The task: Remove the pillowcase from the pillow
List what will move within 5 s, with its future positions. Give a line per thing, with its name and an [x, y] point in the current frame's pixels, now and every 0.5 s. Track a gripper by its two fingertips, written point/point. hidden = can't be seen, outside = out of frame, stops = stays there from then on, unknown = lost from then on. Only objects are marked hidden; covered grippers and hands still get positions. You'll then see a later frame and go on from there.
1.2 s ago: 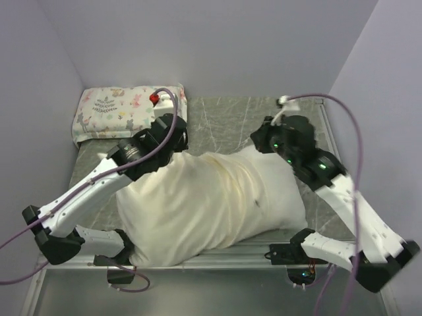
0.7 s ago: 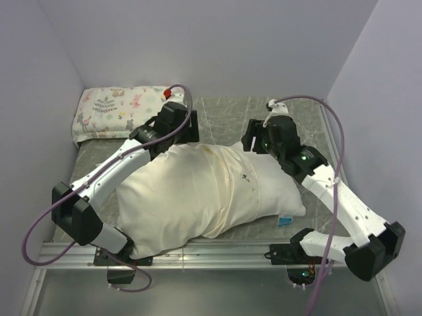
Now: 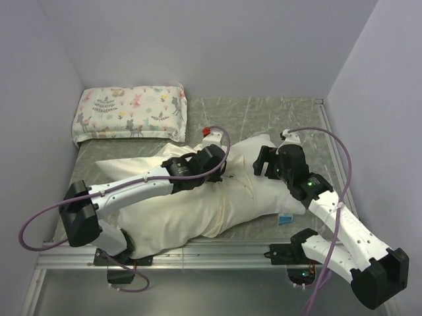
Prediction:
white pillow: [210, 192] [212, 186] [223, 169] [223, 170] [225, 168] [232, 163] [241, 153] [259, 152] [279, 156] [276, 156] [268, 162]
cream pillowcase: [178, 198] [173, 197] [173, 180] [174, 179] [179, 178] [188, 174] [197, 162] [197, 156] [180, 162] [167, 156] [170, 155]
robot's left gripper: [218, 171]/[219, 171] [196, 160]/[196, 160] [169, 154]/[169, 154] [181, 155]/[181, 155] [178, 156]/[194, 154] [166, 170]/[188, 167] [166, 162]/[166, 162] [125, 156]/[125, 156] [100, 156]/[100, 156] [91, 145]/[101, 129] [168, 146]/[187, 143]
robot's right gripper: [254, 164]/[273, 167] [270, 152]/[270, 152] [289, 147]/[292, 149] [227, 161]/[248, 156] [225, 165]/[225, 165] [231, 159]/[231, 159] [242, 153]/[242, 153] [265, 146]/[265, 146] [286, 147]/[286, 147] [287, 138]/[287, 138] [274, 143]/[274, 143]

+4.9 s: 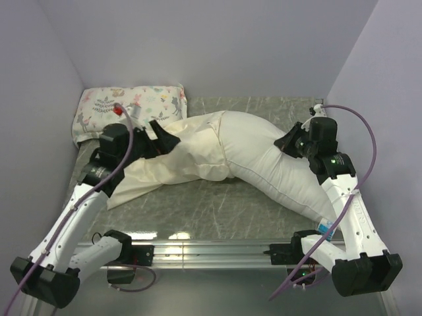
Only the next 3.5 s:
white pillow: [268, 162] [267, 162] [267, 159] [271, 142] [273, 151] stops
cream pillowcase: [171, 154] [162, 158] [152, 158] [149, 155] [154, 160] [152, 162] stops
robot's left gripper: [160, 143]/[178, 139] [183, 152]/[189, 151] [128, 146]/[128, 146] [123, 153]/[123, 153] [132, 163]/[136, 161] [147, 155]/[168, 151] [150, 153]/[173, 151] [151, 149]/[174, 147]
robot's right gripper: [276, 142]/[276, 142] [273, 143]/[273, 143] [278, 143]/[278, 143] [292, 120]/[292, 120] [267, 135]/[267, 135] [259, 129]/[276, 134] [264, 152]/[283, 155] [263, 155]/[281, 159]

